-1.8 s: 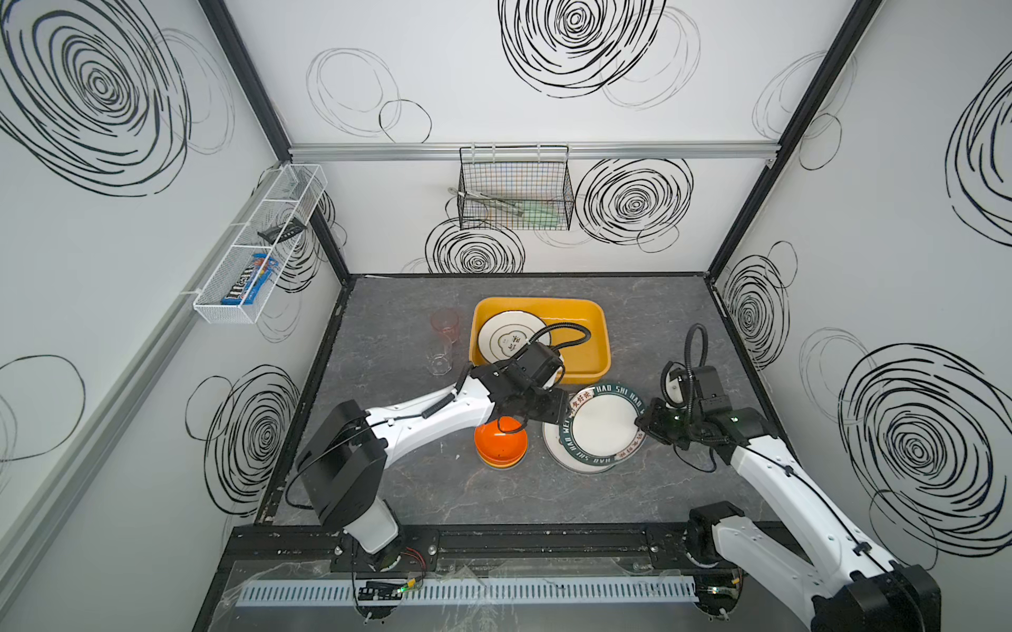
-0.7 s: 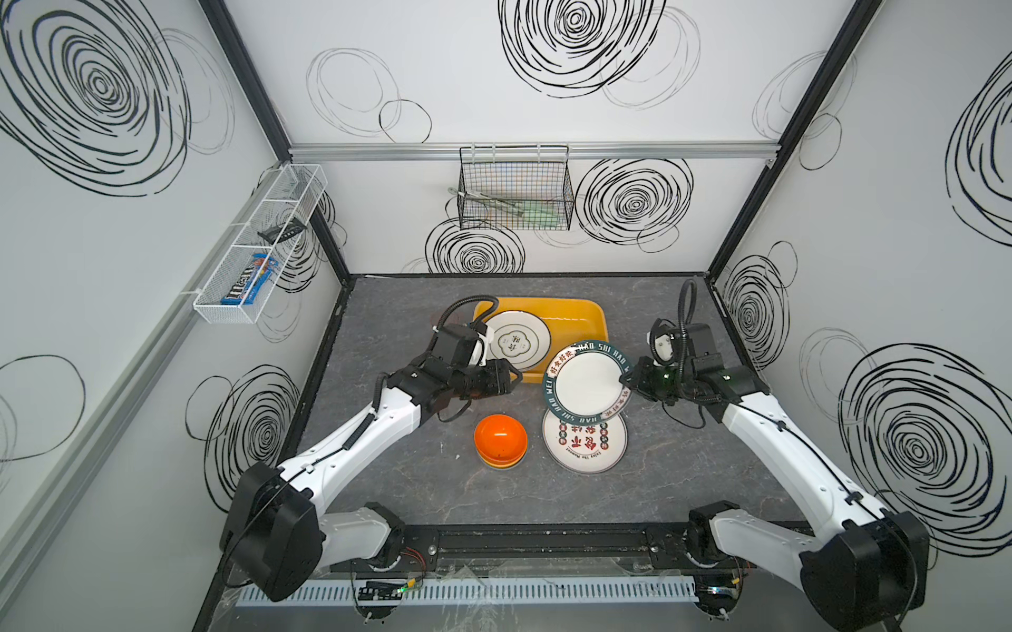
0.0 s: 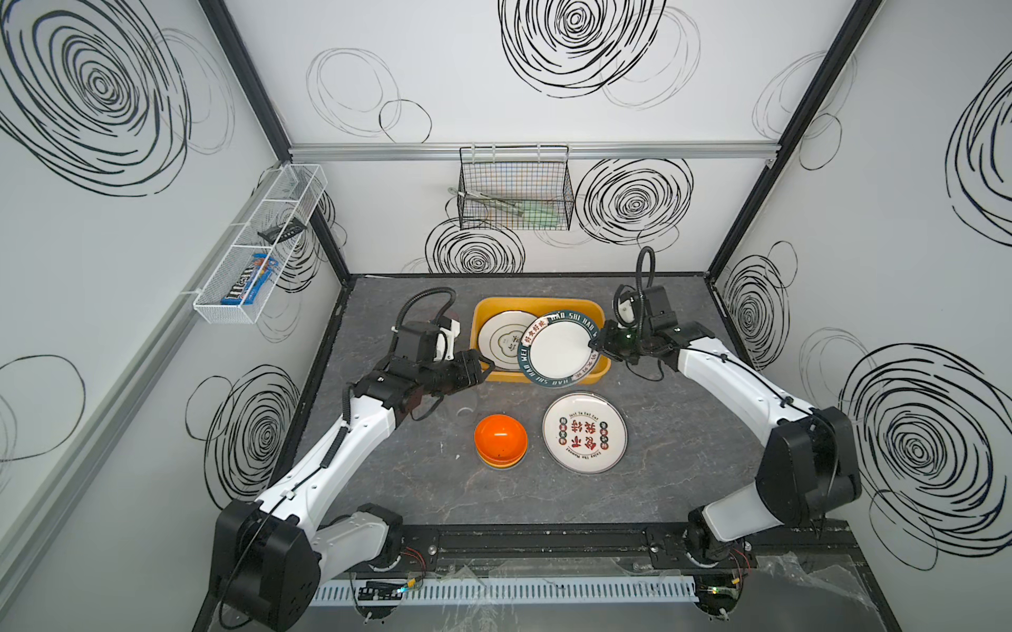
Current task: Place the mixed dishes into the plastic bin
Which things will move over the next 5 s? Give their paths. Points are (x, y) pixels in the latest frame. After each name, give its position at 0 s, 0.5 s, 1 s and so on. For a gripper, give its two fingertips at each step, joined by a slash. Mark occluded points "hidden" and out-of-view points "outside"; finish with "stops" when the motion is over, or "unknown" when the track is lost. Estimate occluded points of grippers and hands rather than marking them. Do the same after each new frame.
white plate with dark green rim: (560, 349) (546, 343) (534, 338) (529, 339) (525, 339) (522, 340) stops
robot's left gripper: (479, 371)/(496, 364) (475, 371)/(491, 363) (475, 374)/(491, 366) (475, 374)/(491, 366) (475, 377)/(491, 369) (475, 380)/(491, 371) (475, 382)/(491, 374) (475, 382)/(491, 374) (476, 383)/(493, 374) (498, 396)/(515, 391) (523, 410)/(542, 409)
robot's right gripper: (589, 344)/(591, 345) (572, 333)/(574, 334) (560, 331)/(562, 332) (553, 330)/(555, 331) (551, 333)/(553, 334) (548, 333)/(554, 336) (549, 336)/(556, 339) (543, 334)/(555, 339) (551, 334)/(563, 338) (565, 349)/(578, 354) (598, 383)/(611, 389)

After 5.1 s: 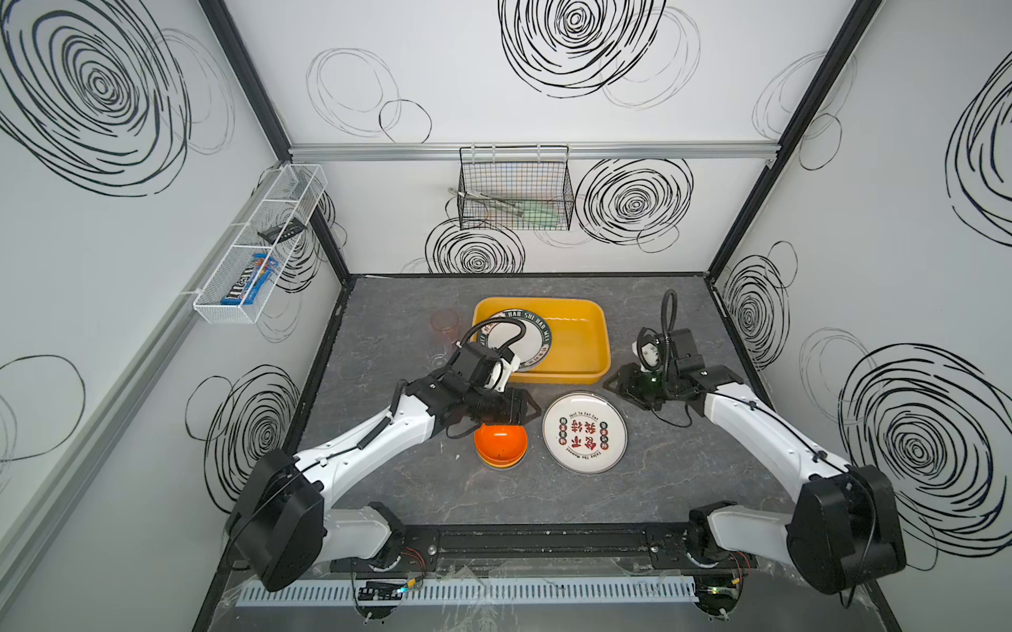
white plate with red characters: (585, 431) (585, 431) (585, 431) (585, 431) (581, 430) (579, 425) (588, 424) (591, 411) (587, 388) (578, 358) (564, 341)
robot's left gripper: (526, 412)/(545, 412) (545, 426)/(565, 428) (547, 427)/(567, 430) (546, 427)/(567, 430) (546, 427)/(566, 430) (546, 426)/(566, 429) (539, 415)/(559, 416) (525, 397)/(545, 397) (511, 385)/(530, 382) (497, 375)/(516, 371) (494, 372)/(514, 367)
robot's right gripper: (603, 386)/(616, 393) (623, 417)/(636, 429) (619, 437)/(631, 450) (615, 441)/(623, 450) (609, 443)/(614, 448) (610, 438)/(612, 439) (621, 434)/(623, 435) (627, 422)/(628, 423) (624, 397)/(626, 398) (614, 364)/(616, 366) (594, 346)/(596, 347)

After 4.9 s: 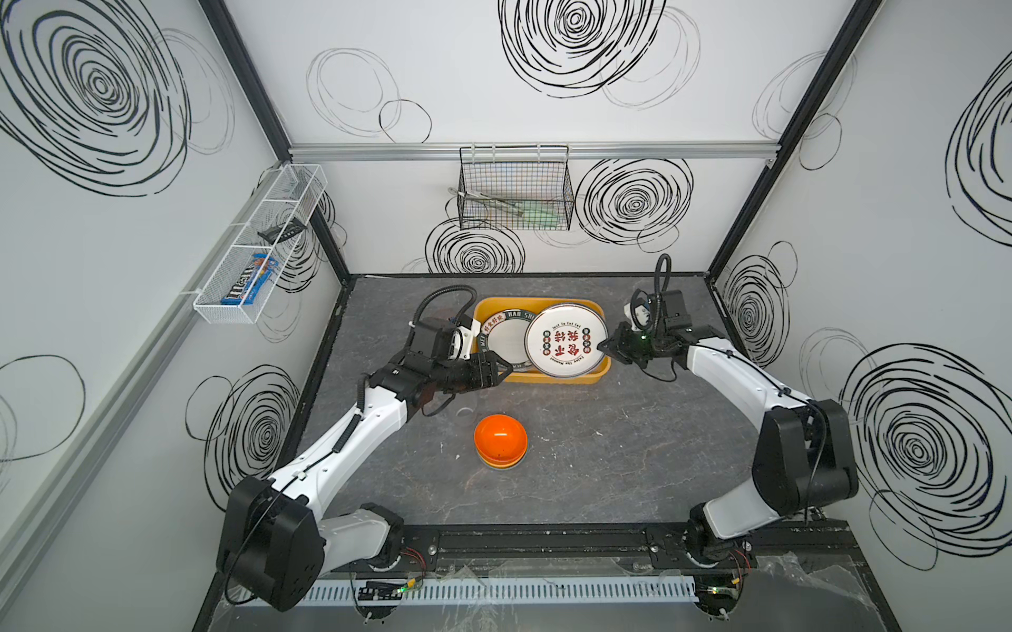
white plate with red characters: (566, 341) (553, 339) (540, 336) (532, 335) (528, 335) (526, 335) (523, 335) (519, 337) stops
robot's left gripper: (494, 372)/(514, 367) (494, 373)/(514, 367) (493, 372)/(513, 367) (493, 373)/(512, 367) (492, 375)/(512, 369) (491, 376)/(510, 370) (490, 377)/(509, 371) (490, 378)/(508, 372) (489, 380)/(508, 373) (484, 385)/(503, 379) (471, 409)/(491, 404)
robot's right gripper: (598, 347)/(600, 348) (577, 342)/(579, 343) (567, 336)/(568, 337) (561, 338)/(562, 339) (557, 337)/(559, 338) (554, 336)/(556, 337) (551, 335)/(558, 339) (543, 335)/(556, 340) (543, 334)/(557, 339) (553, 339)/(566, 343) (551, 365)/(563, 368)

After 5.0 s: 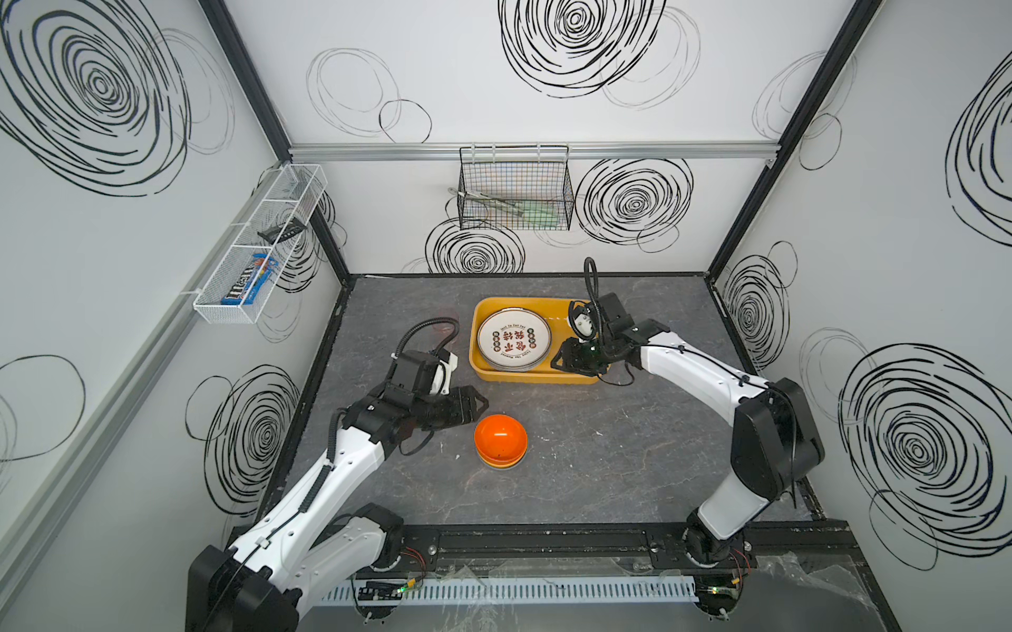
orange bowl: (501, 439) (501, 439) (501, 439) (501, 439) (503, 439) (506, 434) (508, 430) (508, 428) (509, 423) (511, 418) (521, 393)
robot's left gripper: (471, 409)/(491, 404) (466, 430)/(488, 425) (469, 446)/(491, 442) (479, 446)/(494, 443) (484, 444)/(492, 442) (488, 442)/(492, 442) (492, 432)/(494, 432) (491, 431)/(492, 431) (489, 428)/(491, 428) (489, 419)/(496, 418) (480, 408)/(498, 404)
robot's right gripper: (551, 365)/(563, 368) (543, 396)/(556, 395) (536, 425)/(547, 419) (537, 428)/(548, 422) (537, 426)/(549, 420) (539, 424)/(551, 419) (539, 423)/(551, 418) (530, 413)/(543, 409) (516, 419)/(527, 415) (523, 416)/(527, 416) (530, 393)/(532, 393)

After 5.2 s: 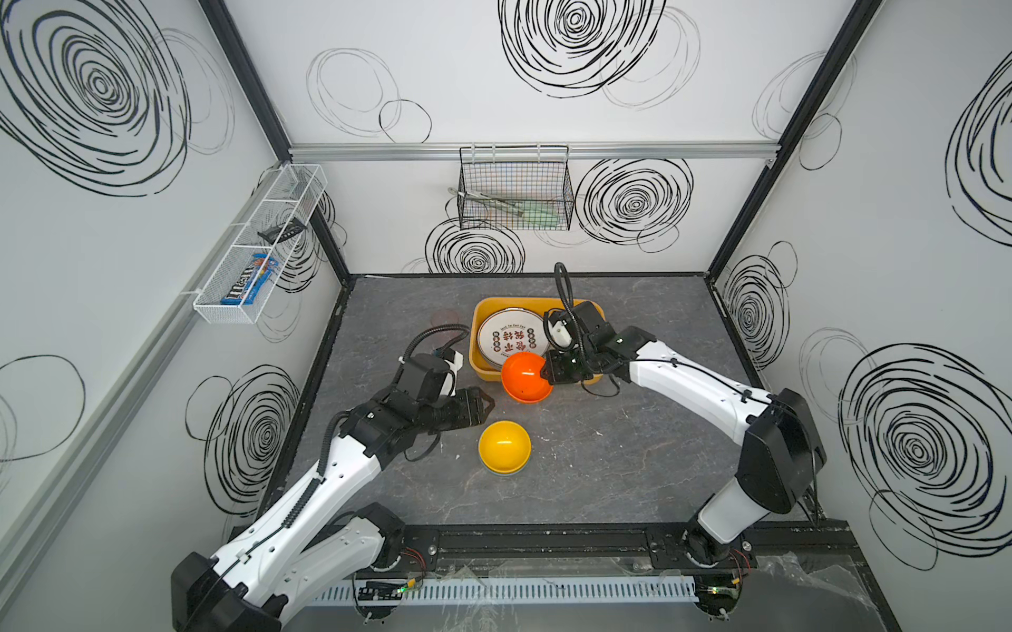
orange bowl: (527, 378) (553, 345) (570, 324) stops
robot's left gripper: (475, 408)/(497, 403) (483, 406)/(504, 402) (484, 409)/(505, 404) (484, 411)/(505, 406) (485, 413)/(505, 407) (484, 415)/(505, 409) (483, 416)/(504, 410) (472, 425)/(491, 420) (472, 439)/(490, 435) (478, 448)/(493, 446) (486, 449)/(498, 448)
robot's right gripper: (542, 374)/(545, 374) (570, 340)/(573, 340) (590, 320)/(592, 321) (588, 319)/(590, 320) (587, 323)/(590, 324) (586, 322)/(593, 324) (589, 313)/(599, 316) (582, 327)/(594, 330) (566, 374)/(576, 374) (552, 427)/(560, 424) (546, 433)/(554, 428)

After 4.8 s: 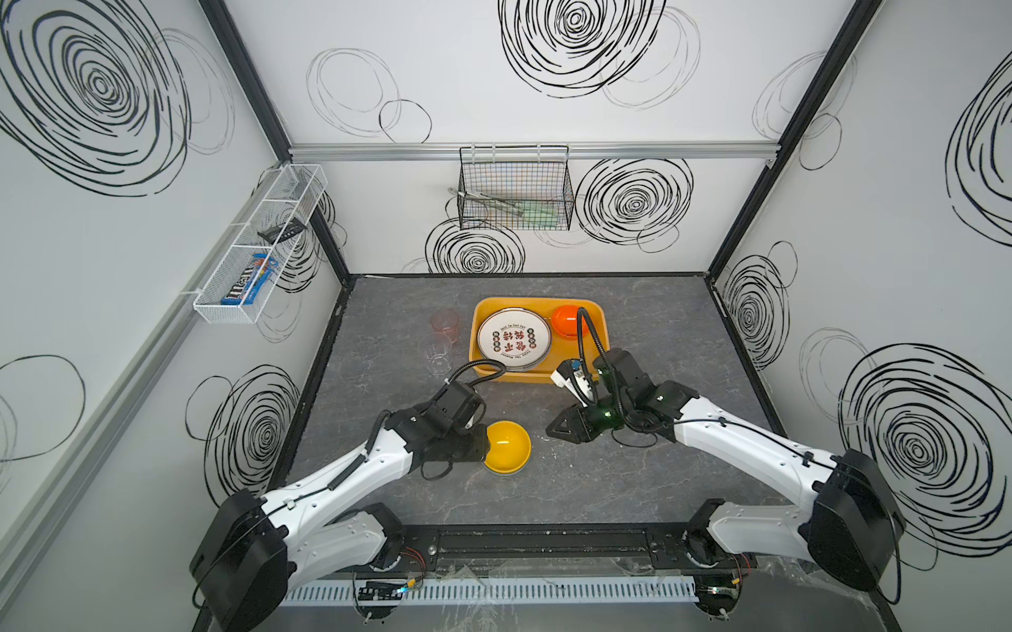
yellow bowl: (504, 447) (504, 447) (504, 450) (509, 439) (511, 430) (512, 426) (514, 422) (522, 404) (549, 365) (571, 330) (572, 322)
robot's left gripper: (483, 448)/(497, 447) (487, 448)/(496, 447) (489, 448)/(491, 448) (492, 437)/(494, 437) (495, 426)/(496, 426) (495, 423)/(497, 423) (493, 419)/(497, 418) (488, 405)/(502, 403) stops
robot's right gripper: (547, 433)/(554, 428) (547, 434)/(555, 429) (547, 435)/(555, 430) (547, 434)/(557, 429) (539, 415)/(551, 412) (525, 417)/(536, 415) (528, 415)/(534, 415) (535, 400)/(539, 400) (563, 365)/(566, 365) (587, 335)/(590, 335) (592, 314)/(595, 315)

